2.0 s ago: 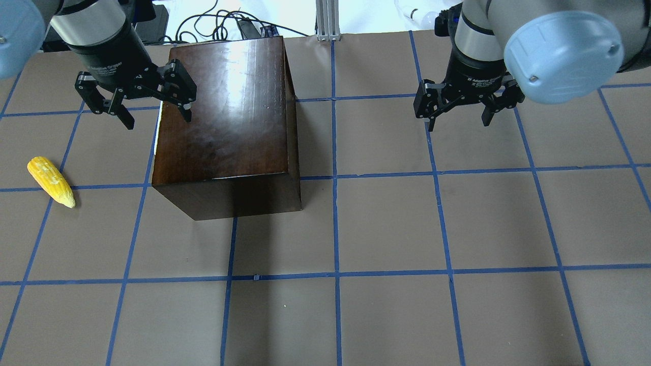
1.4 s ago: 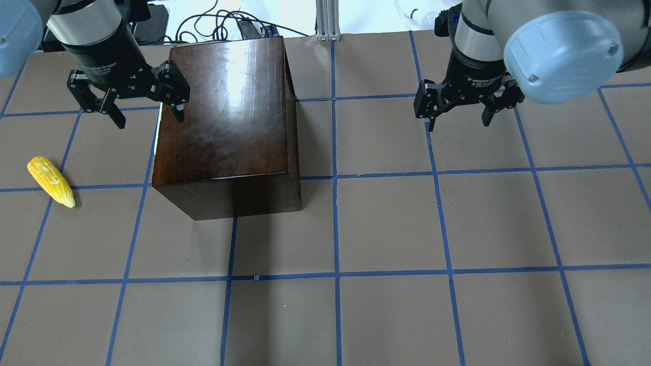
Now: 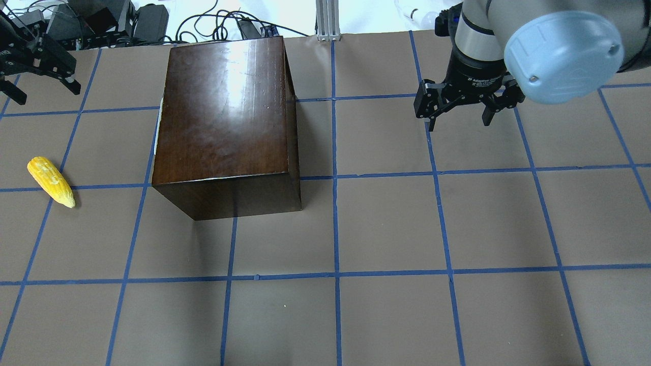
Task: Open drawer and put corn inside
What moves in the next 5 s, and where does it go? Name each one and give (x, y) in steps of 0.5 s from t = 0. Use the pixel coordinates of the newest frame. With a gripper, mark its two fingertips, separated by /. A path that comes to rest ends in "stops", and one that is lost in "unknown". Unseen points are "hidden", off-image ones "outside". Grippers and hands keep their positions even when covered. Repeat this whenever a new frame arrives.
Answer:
wooden drawer with white handle: (210, 130) (210, 130) (210, 130) (210, 130) (210, 130) (210, 130) (210, 130) (210, 130) (209, 130) (204, 130) (196, 130)
robot's left gripper: (30, 101)/(80, 92) (49, 101)/(90, 94) (94, 114)/(126, 106) (122, 128)/(150, 118) (134, 130)/(160, 121) (141, 134)/(166, 124) (146, 137)/(170, 127) (144, 136)/(168, 126) (141, 133)/(165, 124) (130, 129)/(155, 121) (122, 128)/(148, 121)

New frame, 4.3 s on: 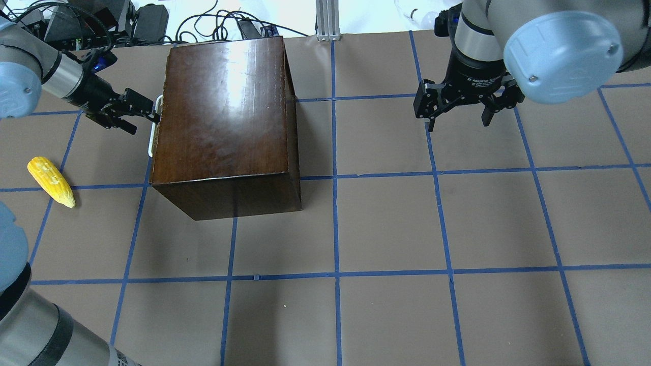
wooden drawer with white handle: (207, 130) (198, 130) (191, 130) (185, 131) (179, 131) (175, 131) stops
robot's left gripper: (132, 130)/(157, 122) (126, 128)/(151, 121) (117, 126)/(143, 119) (111, 126)/(137, 120) (107, 126)/(133, 121) (98, 127)/(124, 121) (92, 124)/(118, 119) (77, 124)/(104, 119) (32, 136)/(63, 127) (9, 156)/(44, 139) (11, 179)/(45, 159)

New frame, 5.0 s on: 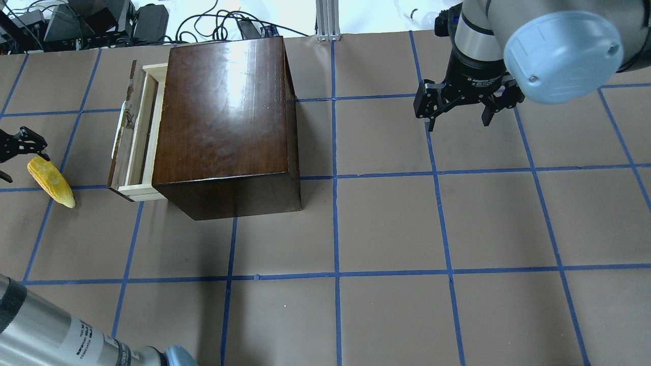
yellow corn cob: (51, 181) (51, 181) (51, 181) (40, 168) (34, 109) (50, 87) (122, 93) (139, 105) (143, 110) (153, 119) (155, 121)
robot's left gripper: (12, 179)/(46, 160) (28, 184)/(58, 163) (41, 180)/(55, 170) (24, 154)/(38, 147) (19, 98)/(31, 93) (73, 68)/(84, 66) (126, 77)/(136, 76) (139, 96)/(148, 95) (142, 100)/(152, 99) (132, 101)/(164, 96) (123, 97)/(161, 91)

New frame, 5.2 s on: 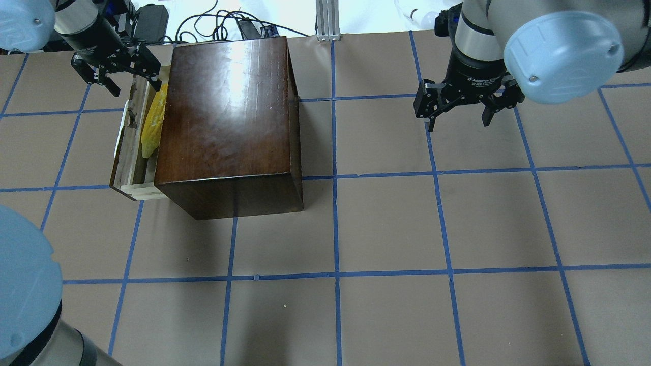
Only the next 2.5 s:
robot's left gripper: (121, 94)/(159, 89) (116, 82)/(157, 77) (152, 77)/(194, 74) (183, 80)/(227, 80) (183, 91)/(227, 92) (177, 91)/(222, 92)

